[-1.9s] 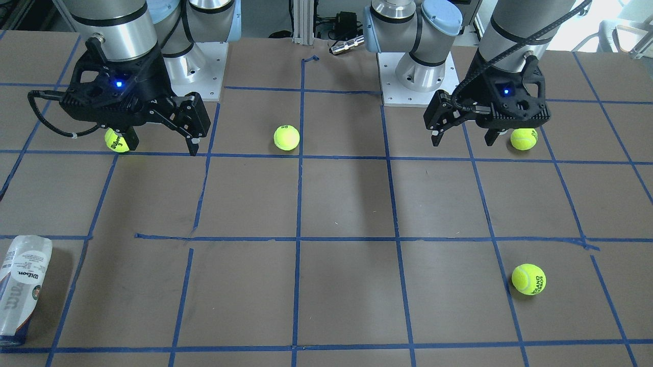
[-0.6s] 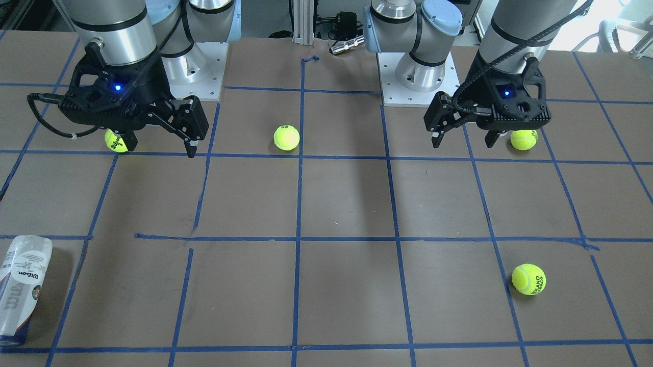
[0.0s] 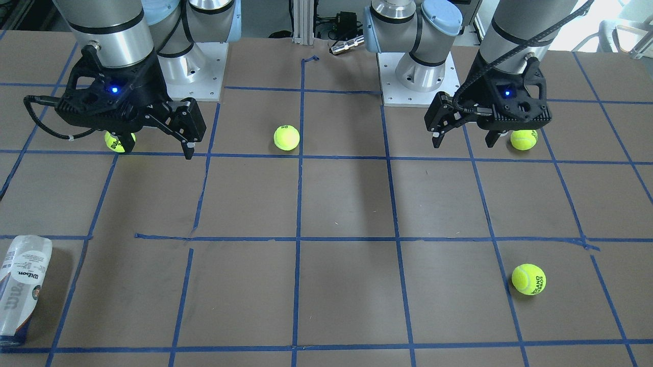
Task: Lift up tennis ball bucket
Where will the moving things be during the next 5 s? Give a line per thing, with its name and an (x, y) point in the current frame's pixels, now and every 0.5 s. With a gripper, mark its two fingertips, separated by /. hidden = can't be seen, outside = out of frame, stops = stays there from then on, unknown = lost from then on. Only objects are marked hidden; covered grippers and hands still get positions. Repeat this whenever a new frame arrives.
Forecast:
white and blue tennis ball can: (22, 290) (22, 290) (22, 290) (22, 290) (22, 290) (22, 290) (34, 293) (60, 301) (82, 307) (150, 304) (241, 298)
robot's left gripper: (485, 144)/(437, 145) (485, 144)/(437, 145) (486, 145)/(438, 146) (486, 145)/(438, 146) (486, 145)/(438, 146) (486, 145)/(438, 146) (486, 145)/(438, 146) (488, 145)/(440, 146) (509, 147)/(462, 151) (518, 148)/(473, 153) (519, 150)/(474, 156)
robot's right gripper: (181, 161)/(127, 154) (113, 206)/(63, 194) (54, 254)/(4, 246) (28, 284)/outside (36, 289)/outside (47, 289)/(5, 289) (43, 290)/(11, 290) (48, 295)/(13, 297) (126, 307)/(90, 307) (213, 301)/(178, 302) (290, 287)/(263, 308)

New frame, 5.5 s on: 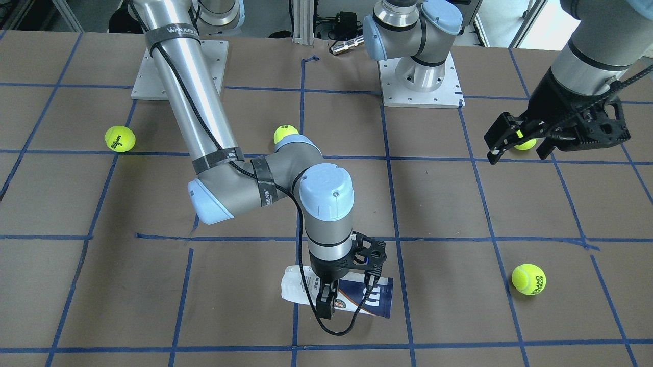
white and blue tennis ball can: (338, 292) (340, 291) (342, 290) (344, 287) (343, 278) (341, 268) (339, 252) (337, 239) stops
robot's left gripper: (536, 156)/(491, 161) (543, 158)/(498, 162) (543, 158)/(499, 162) (542, 160)/(498, 164) (528, 173)/(486, 174) (503, 207)/(465, 205) (456, 234)/(425, 229) (414, 238)/(388, 232) (396, 238)/(371, 234) (386, 237)/(362, 235) (374, 233)/(349, 232)
robot's right gripper: (334, 283)/(325, 310) (338, 279)/(340, 308) (336, 276)/(340, 309) (336, 274)/(341, 310) (312, 257)/(312, 298) (195, 235)/(165, 281) (105, 188)/(44, 224) (111, 170)/(37, 180) (135, 162)/(71, 162) (160, 135)/(104, 128) (166, 132)/(111, 125)

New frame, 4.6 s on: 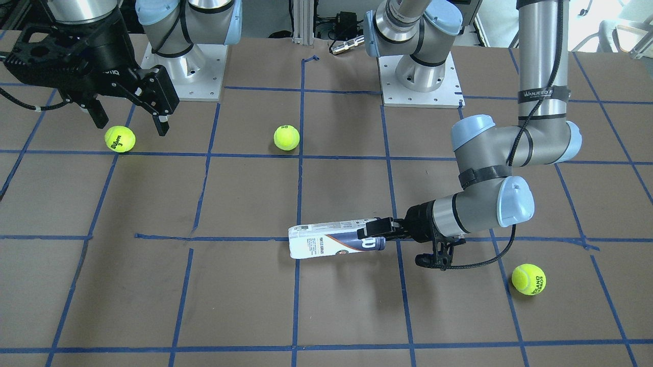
white and blue tennis ball can: (337, 239) (337, 239) (348, 244) (360, 251) (372, 261) (382, 276) (390, 287) (388, 285) (385, 282) stops
robot's left gripper: (384, 236)/(360, 235) (373, 232)/(348, 231) (365, 234)/(352, 235) (369, 249)/(368, 249) (385, 264)/(385, 264) (387, 270)/(387, 270) (374, 281)/(374, 281) (363, 280)/(363, 280) (372, 277)/(347, 277) (385, 260)/(338, 259) (404, 222)/(353, 221)

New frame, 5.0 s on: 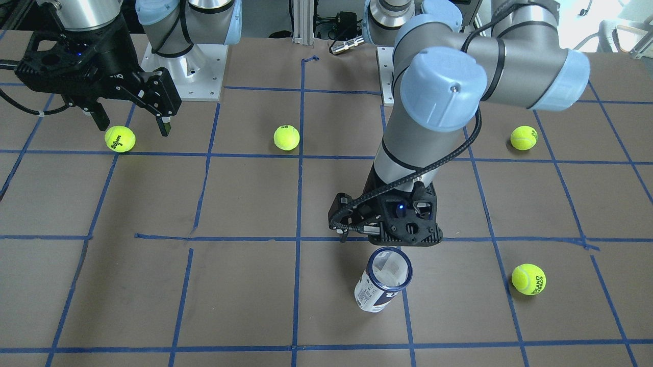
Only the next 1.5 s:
robot's left gripper: (403, 224)/(352, 224) (455, 187)/(402, 186) (488, 166)/(437, 163) (489, 156)/(440, 154)

